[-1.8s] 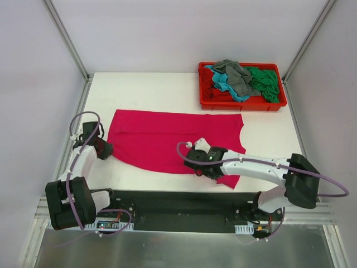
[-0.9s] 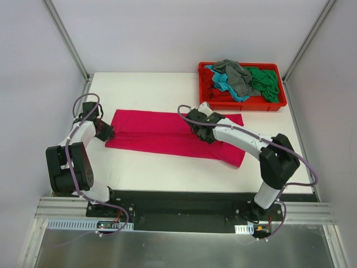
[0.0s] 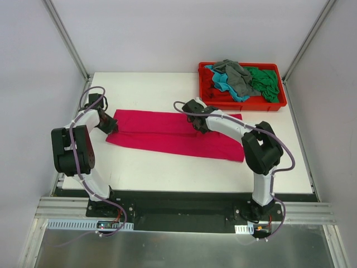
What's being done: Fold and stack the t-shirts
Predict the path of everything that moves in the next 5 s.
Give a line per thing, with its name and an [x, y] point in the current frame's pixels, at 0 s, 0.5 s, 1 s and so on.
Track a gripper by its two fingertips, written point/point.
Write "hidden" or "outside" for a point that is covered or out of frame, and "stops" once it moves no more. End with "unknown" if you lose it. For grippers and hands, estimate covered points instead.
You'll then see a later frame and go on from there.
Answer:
magenta t-shirt: [177, 134] [176, 134] [176, 134] [176, 134] [176, 134] [161, 151] [155, 151] [143, 142] [140, 140] [140, 140] [145, 138]
robot's left gripper: [116, 131]/[117, 130] [112, 135]/[120, 126] [109, 129]/[122, 114] [127, 121]/[141, 110] [121, 136]/[135, 125] [106, 168]/[121, 155] [101, 159]/[116, 145] [103, 157]/[118, 144] [113, 164]/[128, 152] [112, 164]/[127, 152] [117, 163]/[133, 151]
robot's right gripper: [222, 123]/[222, 122] [215, 119]/[223, 110] [215, 126]/[232, 118] [202, 131]/[218, 131] [211, 118]/[228, 119] [204, 140]/[221, 139] [188, 133]/[204, 131] [166, 110]/[180, 108] [172, 108]/[186, 107] [159, 129]/[174, 125] [154, 135]/[168, 131]

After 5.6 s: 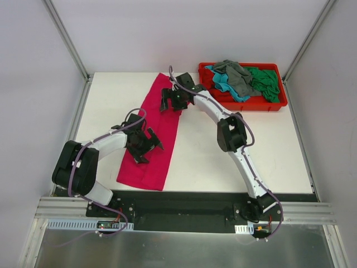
magenta t-shirt: [155, 135] [154, 135] [159, 129] stops
robot's left gripper: [149, 161]/[163, 149] [156, 162]/[171, 150] [160, 157]/[175, 146] [135, 157]/[152, 147] [129, 181]/[138, 174] [135, 178]/[135, 177] stops
robot's right gripper: [161, 111]/[174, 111] [156, 106]/[169, 107] [164, 101]/[177, 103] [178, 120]/[193, 113] [172, 172]/[185, 160] [167, 178]/[180, 168] [175, 181]/[187, 173] [176, 182]/[186, 175] [174, 177]/[181, 172] [182, 178]/[186, 176] [179, 183]/[179, 183]

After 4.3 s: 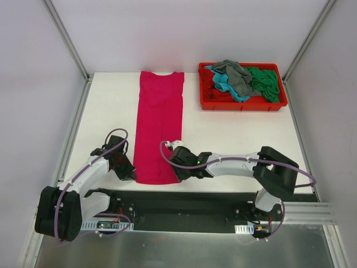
magenta t-shirt: [159, 129] [159, 129] [160, 131] [160, 116] [160, 111] stops
robot's left gripper: [135, 177]/[135, 177] [135, 177]/[135, 177] [136, 174]/[137, 174] [138, 141]/[139, 140] [142, 115]/[142, 115] [144, 110]/[144, 110] [143, 111]/[145, 110] [131, 128]/[145, 116] [134, 143]/[141, 138] [136, 141]/[137, 141] [136, 142]/[137, 142]
robot's right gripper: [177, 176]/[183, 173] [180, 181]/[183, 180] [180, 186]/[180, 186] [177, 149]/[177, 149] [179, 116]/[179, 116] [181, 111]/[181, 111] [178, 111]/[181, 110] [174, 125]/[187, 119] [177, 145]/[192, 141] [176, 144]/[190, 142] [172, 148]/[180, 148]

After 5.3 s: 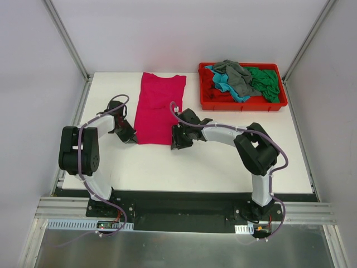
magenta t-shirt: [160, 110] [159, 118] [158, 126] [161, 143] [157, 156] [157, 157] [160, 152] [162, 148] stops
robot's left gripper: [137, 142]/[137, 142] [137, 142]/[137, 142] [135, 145]/[136, 145] [126, 163]/[127, 162] [118, 163]/[119, 162] [124, 149]/[125, 149] [137, 128]/[138, 127] [147, 118]/[148, 118] [158, 120]/[158, 120] [151, 122]/[167, 115] [163, 123]/[177, 116]
robot's right gripper: [172, 149]/[177, 148] [172, 145]/[177, 144] [174, 147]/[174, 147] [170, 181]/[170, 181] [165, 195]/[165, 195] [173, 174]/[173, 174] [182, 157]/[182, 157] [187, 146]/[187, 146] [193, 144]/[194, 144] [190, 140]/[202, 143] [175, 144]/[187, 144]

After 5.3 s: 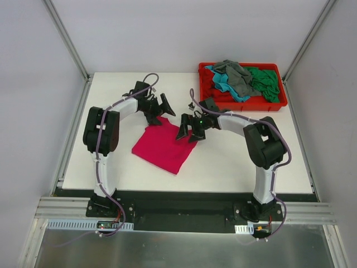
magenta t-shirt: [165, 146] [168, 149] [169, 150] [170, 150] [169, 138] [160, 108] [159, 96] stops
robot's left gripper: [161, 125]/[174, 116] [151, 134]/[166, 125] [136, 132]/[152, 123] [146, 148]/[150, 146] [151, 130]/[152, 129] [144, 100]/[144, 100] [142, 87]/[143, 87] [143, 87]/[143, 86] [139, 90]/[144, 85] [120, 83]/[135, 70] [120, 152]/[137, 143]
robot's right gripper: [177, 139]/[189, 141] [180, 136]/[194, 135] [207, 136]/[225, 135] [216, 145]/[233, 146] [225, 143]/[243, 145] [230, 142]/[249, 145] [230, 144]/[249, 147] [231, 145]/[250, 148] [230, 147]/[249, 150] [231, 143]/[251, 146] [234, 143]/[254, 147]

